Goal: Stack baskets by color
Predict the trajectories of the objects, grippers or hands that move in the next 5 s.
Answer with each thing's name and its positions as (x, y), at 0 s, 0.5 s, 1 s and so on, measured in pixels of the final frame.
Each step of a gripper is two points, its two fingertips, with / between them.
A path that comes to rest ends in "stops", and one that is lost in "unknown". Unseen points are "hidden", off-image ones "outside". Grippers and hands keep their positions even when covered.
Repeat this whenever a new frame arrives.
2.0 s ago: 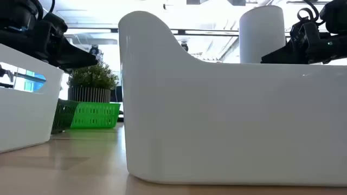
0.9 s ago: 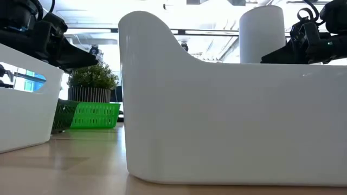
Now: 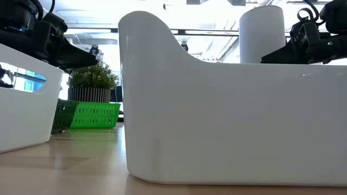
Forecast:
left gripper: (96, 57)/(98, 63) (96, 57)/(98, 63) (96, 57)/(98, 63) (96, 57)/(98, 63) (96, 57)/(98, 63) (95, 51)/(97, 58) (94, 32)/(97, 41) (75, 19)/(86, 30) (44, 13)/(67, 26) (33, 18)/(53, 26) (38, 37)/(43, 36)

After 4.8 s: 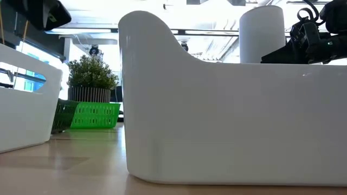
white bin with handle slot: (24, 99) (24, 99) (24, 99) (24, 99) (24, 99) (24, 99) (22, 96) (41, 46) (62, 16) hidden hidden
left gripper: (42, 29)/(49, 29) (31, 49)/(35, 45) (18, 69)/(20, 63) (8, 89)/(12, 81) (8, 98)/(13, 91) (6, 97)/(10, 93) (2, 93)/(6, 90) (75, 33)/(78, 30) outside outside outside

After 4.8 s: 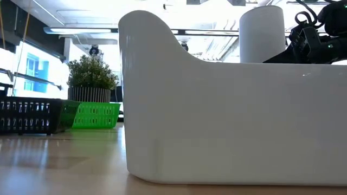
white bin with handle slot: hidden hidden hidden (228, 8) (233, 14) (232, 16) (230, 19) (235, 21) (230, 30) (230, 51) (230, 72)
white bin with curved rim: (236, 114) (236, 114) (236, 114) (236, 114) (236, 114) (230, 114) (224, 114) (224, 114) (224, 114) (226, 114) (228, 114)

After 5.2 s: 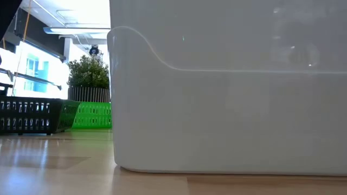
left gripper: outside outside outside (118, 35)/(113, 37) (108, 44)/(105, 47) (100, 55)/(98, 58) (99, 58)/(97, 60) stops

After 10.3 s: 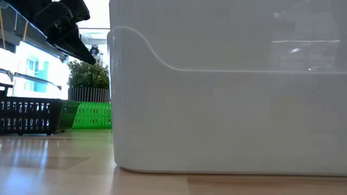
green plastic basket: (92, 115) (92, 115) (92, 115) (92, 115) (92, 115) (92, 110) (92, 102) (92, 93) (97, 79) (110, 63) (115, 61)
left gripper: (95, 62)/(93, 64) (98, 66)/(95, 68) (103, 73)/(100, 75) (103, 89)/(99, 89) (98, 106)/(95, 105) (97, 106)/(96, 104) (101, 95)/(102, 93) (104, 84)/(107, 82) (109, 70)/(113, 69) (117, 56)/(120, 55) (121, 55)/(125, 54)

